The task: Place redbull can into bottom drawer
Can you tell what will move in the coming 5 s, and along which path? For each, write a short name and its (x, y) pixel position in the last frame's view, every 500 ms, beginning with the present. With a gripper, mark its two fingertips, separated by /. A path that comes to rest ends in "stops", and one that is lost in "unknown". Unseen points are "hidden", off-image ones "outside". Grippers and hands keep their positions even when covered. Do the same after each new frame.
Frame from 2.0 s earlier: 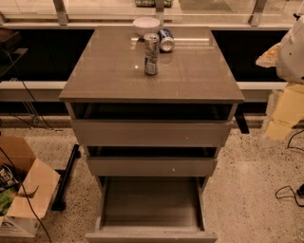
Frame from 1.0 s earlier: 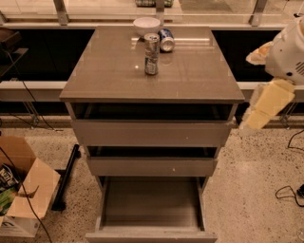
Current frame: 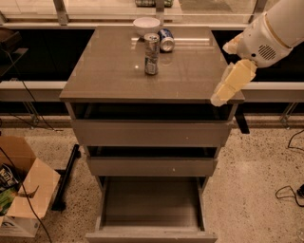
silver Red Bull can: (152, 54) (152, 54) (152, 54) (152, 54) (152, 54) (152, 54) (152, 54) (149, 53) (147, 51) (148, 57) (153, 76)
robot gripper with yellow fingers: (214, 103)/(224, 48) (194, 93)/(206, 46) (173, 84)/(187, 43) (157, 75)/(171, 41) (147, 69)/(161, 39) (143, 65)/(156, 37) (144, 58)/(152, 41) (144, 54)/(148, 44) (143, 53)/(147, 43) (144, 59)/(148, 48) (150, 80)/(153, 66)

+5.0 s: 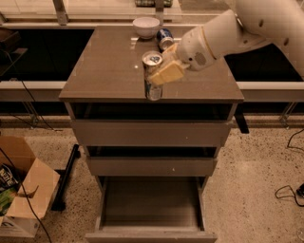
silver Red Bull can: (153, 76) (164, 100) (171, 127) (170, 137) (172, 144) (177, 161) (181, 174) (184, 182) (181, 186) (179, 190) (176, 193)
robot gripper with yellow fingers: (150, 80)/(153, 66) (163, 105)/(165, 90) (167, 132)/(170, 120) (166, 142)/(170, 130) (168, 149)/(172, 137) (174, 167)/(177, 154) (177, 178)/(181, 167) (180, 187)/(184, 176) (177, 190)/(181, 180) (175, 193)/(179, 184) (171, 196)/(176, 188)

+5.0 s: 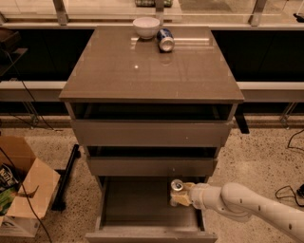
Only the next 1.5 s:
silver Red Bull can: (176, 193) (174, 199) (174, 203) (176, 207)
robot gripper with yellow fingers: (171, 196)/(176, 188) (170, 202)/(174, 194) (171, 206)/(175, 198) (172, 209)/(177, 202)

